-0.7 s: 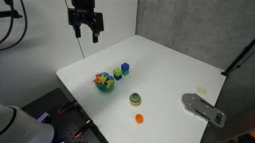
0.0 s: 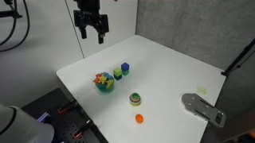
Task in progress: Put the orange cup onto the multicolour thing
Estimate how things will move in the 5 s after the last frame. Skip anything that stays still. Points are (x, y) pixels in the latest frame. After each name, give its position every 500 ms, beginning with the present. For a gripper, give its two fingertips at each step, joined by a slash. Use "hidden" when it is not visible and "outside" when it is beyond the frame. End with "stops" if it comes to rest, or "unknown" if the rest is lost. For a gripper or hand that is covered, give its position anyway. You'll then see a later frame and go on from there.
small orange cup: (139, 118) (139, 118) (139, 118) (139, 118) (139, 118) (139, 118) hidden hidden hidden hidden (138, 93)
gripper: (101, 44)/(85, 39) (123, 56)/(109, 50) (144, 84)/(131, 75) (146, 99)/(134, 87) (147, 104)/(135, 92) (148, 119)/(138, 107) (146, 122)/(136, 111) (145, 123)/(135, 113) (142, 121)/(136, 115) (144, 112)/(139, 107) (142, 97)/(137, 93)

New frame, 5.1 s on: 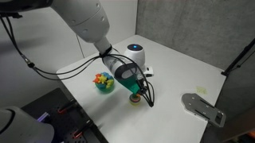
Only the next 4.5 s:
small orange cup: (138, 93) (137, 92) (136, 94) hidden hidden hidden (133, 98) stops
gripper: (141, 95)/(136, 91) (140, 93)/(134, 89) (139, 95)/(134, 91) (139, 95)/(134, 92) (137, 98)/(132, 94) (137, 101)/(129, 94) (137, 97)/(128, 90) (134, 90)/(123, 83) (125, 84)/(115, 74) (115, 76)/(105, 65)

